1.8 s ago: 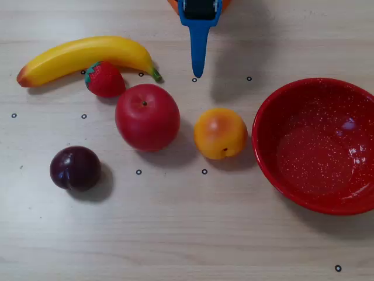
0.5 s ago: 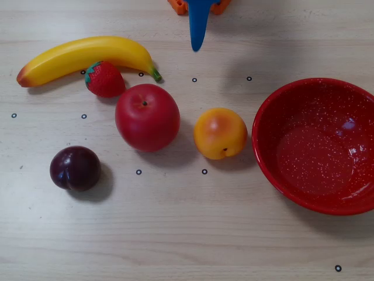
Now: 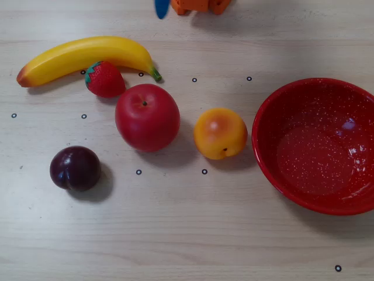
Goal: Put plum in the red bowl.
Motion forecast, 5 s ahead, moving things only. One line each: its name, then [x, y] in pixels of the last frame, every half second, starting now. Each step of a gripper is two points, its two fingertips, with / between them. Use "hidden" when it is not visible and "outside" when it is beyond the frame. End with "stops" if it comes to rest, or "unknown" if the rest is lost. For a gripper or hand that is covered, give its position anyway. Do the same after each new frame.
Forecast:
dark purple plum: [75, 169] [75, 169] [75, 169] [75, 169] [75, 169] [75, 169] [75, 169] [75, 169] [76, 167] [77, 162] [114, 127]
blue robot gripper: [161, 18]/[162, 13] [86, 53]/[89, 49] [57, 137]/[69, 111] [49, 169]/[67, 124] [47, 197]/[69, 136] [65, 211]/[82, 145] [65, 217]/[83, 149] [63, 216]/[81, 149] [67, 209]/[81, 149] [73, 197]/[81, 149] [114, 161]/[118, 119]

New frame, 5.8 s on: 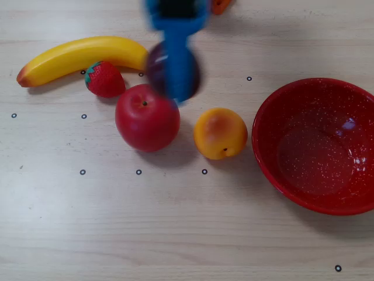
dark purple plum: [174, 71] [273, 77] [326, 93] [310, 125] [293, 156] [333, 164] [346, 167] stops
blue robot gripper: [181, 103]/[177, 71] [300, 106]/[261, 82] [372, 116]/[309, 93] [371, 138]/[303, 106] [370, 159]/[297, 118] [284, 86]/[261, 68] [229, 67]/[228, 58] [196, 83]/[196, 74] [198, 80]/[198, 71] stops

